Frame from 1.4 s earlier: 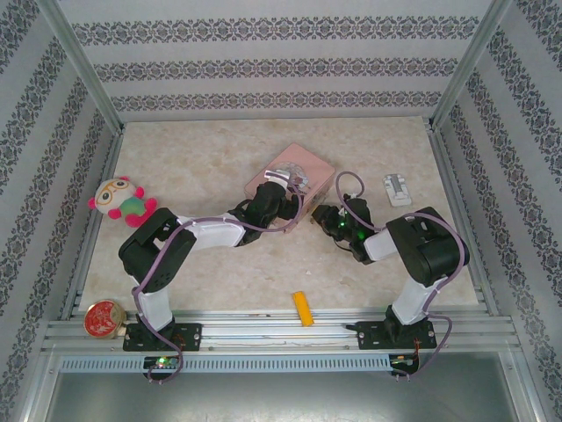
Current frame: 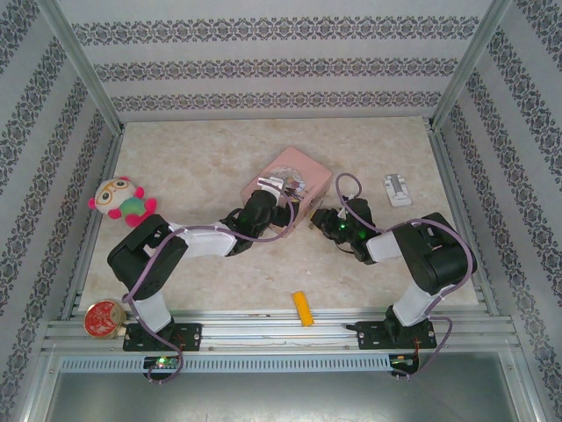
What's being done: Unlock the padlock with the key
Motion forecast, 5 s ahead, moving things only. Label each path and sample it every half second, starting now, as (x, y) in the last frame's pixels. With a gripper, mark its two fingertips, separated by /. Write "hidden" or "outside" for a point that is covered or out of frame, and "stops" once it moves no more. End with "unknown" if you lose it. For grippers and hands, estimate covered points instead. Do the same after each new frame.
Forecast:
small brass padlock: (313, 217) (316, 215) (320, 212) (337, 213) (354, 215) (355, 220) (356, 224) stops
robot's left gripper: (270, 196)/(292, 203) (270, 196)/(292, 203) (268, 197)/(291, 204) (262, 200)/(286, 208) (242, 201)/(272, 207) (231, 210)/(262, 212) (229, 212)/(260, 214) (229, 212)/(260, 214) (230, 212)/(260, 214) (242, 217)/(271, 218) (251, 212)/(277, 212)
robot's right gripper: (312, 216)/(316, 220) (316, 210)/(319, 214) (318, 209)/(320, 212) (328, 217)/(332, 220) (351, 224)/(356, 226) (361, 234)/(368, 236) (362, 233)/(368, 233) (355, 232)/(361, 232) (346, 227)/(362, 228) (336, 169)/(351, 172) (322, 166)/(334, 168)

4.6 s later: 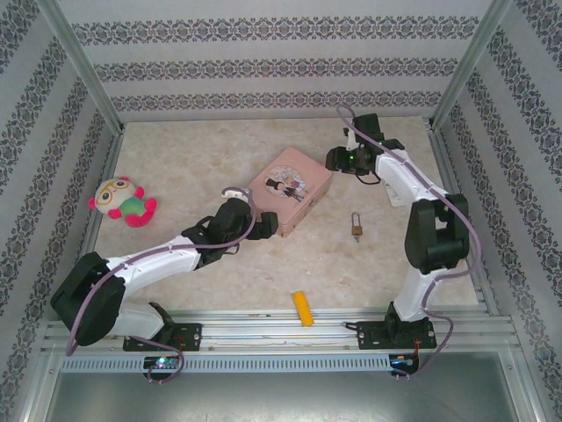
robot's left gripper: (243, 217)/(272, 217) (251, 212)/(276, 211) (254, 205)/(269, 202) (248, 193)/(263, 190) (245, 191)/(262, 187) (219, 177)/(245, 171) (175, 195)/(208, 193) (149, 206)/(181, 203) (156, 202)/(187, 201) (176, 198)/(204, 202) (174, 194)/(202, 197)
robot's right gripper: (330, 164)/(345, 167) (322, 169)/(332, 171) (327, 177)/(334, 179) (324, 198)/(332, 200) (316, 206)/(327, 209) (328, 199)/(350, 206) (366, 199)/(395, 211) (374, 202)/(404, 212) (374, 205)/(406, 209) (367, 203)/(398, 205) (366, 200)/(396, 201)

